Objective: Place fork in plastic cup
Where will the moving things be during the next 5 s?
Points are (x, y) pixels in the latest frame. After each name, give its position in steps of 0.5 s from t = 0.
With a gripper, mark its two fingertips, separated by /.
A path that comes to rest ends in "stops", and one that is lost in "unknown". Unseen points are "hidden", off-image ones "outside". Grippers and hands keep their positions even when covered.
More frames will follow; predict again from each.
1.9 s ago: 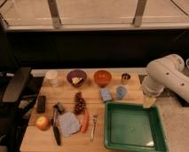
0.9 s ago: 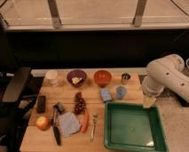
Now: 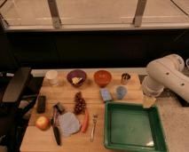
robot's right gripper: (145, 108)/(140, 90) (141, 105)/(133, 88) (122, 103)/(111, 88) (115, 102)/(103, 88) (113, 103)/(101, 89) (102, 108)/(88, 97) (100, 114)/(87, 104) (99, 119)/(86, 109) (101, 120)/(89, 111) (99, 121)/(91, 114) (94, 119)/(93, 118)

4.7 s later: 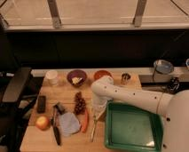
metal fork: (94, 128) (94, 128) (93, 129) (93, 129) (93, 129) (94, 128) (93, 129) (93, 129) (93, 128) (90, 125) (92, 119)
orange carrot: (85, 121) (85, 121) (85, 121) (85, 121) (85, 121) (85, 121) (85, 121) (85, 121) (86, 125) (83, 125) (83, 125)
robot's right gripper: (97, 120)/(92, 116) (94, 119)/(93, 118) (92, 115)/(91, 115) (93, 115)/(86, 111) (101, 120)/(86, 108) (103, 121)/(88, 109) (103, 123)/(88, 111) (101, 124)/(88, 113) (95, 121)/(91, 117) (94, 119)/(93, 118) (94, 110)/(93, 109)

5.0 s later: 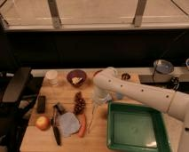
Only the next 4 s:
metal fork: (92, 119) (96, 96) (102, 88) (104, 87) (116, 83) (123, 81) (125, 83) (124, 86) (122, 87)
robot's right gripper: (94, 110)/(93, 109) (97, 91)/(96, 90) (103, 81)/(102, 80) (104, 81)/(103, 80) (118, 75)/(117, 74) (127, 74)/(127, 73) (127, 78)/(127, 77) (125, 83)/(124, 81) (124, 90)/(118, 79)

